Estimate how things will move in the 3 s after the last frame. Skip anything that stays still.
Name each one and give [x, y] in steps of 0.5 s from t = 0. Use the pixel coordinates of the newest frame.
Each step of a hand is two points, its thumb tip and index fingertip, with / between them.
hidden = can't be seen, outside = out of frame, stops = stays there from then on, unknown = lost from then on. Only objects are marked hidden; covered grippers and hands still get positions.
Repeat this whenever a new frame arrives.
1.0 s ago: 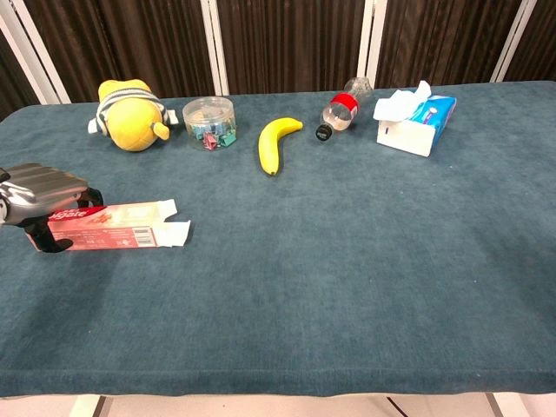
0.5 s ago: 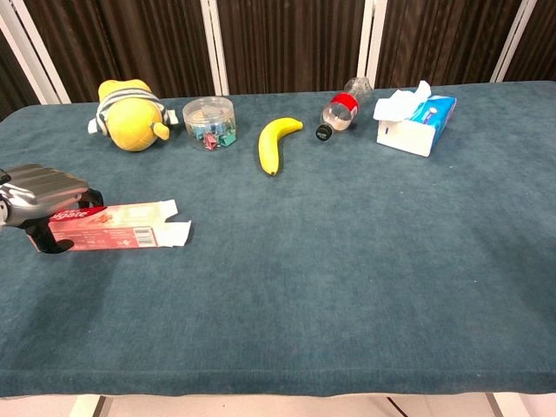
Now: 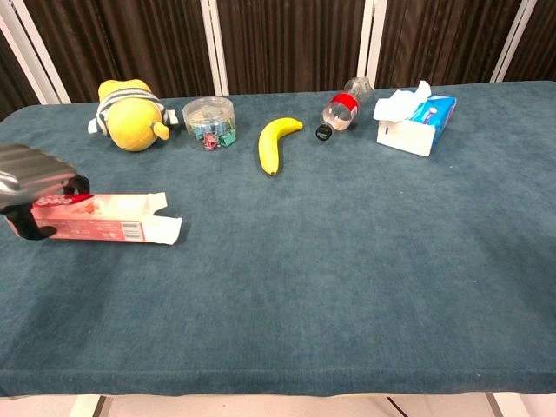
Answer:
pink toothpaste box: [89, 218] [23, 162] [20, 154] [12, 104] [29, 127] [63, 214] [64, 249]
pink toothpaste tube: hidden hidden [96, 192] [91, 209] [89, 223] stops
left robot hand: [54, 230]/[84, 196] [0, 162]/[9, 129] [0, 149]/[6, 122] outside [0, 180]/[28, 141] [22, 230]/[52, 192] [19, 263]/[67, 207]

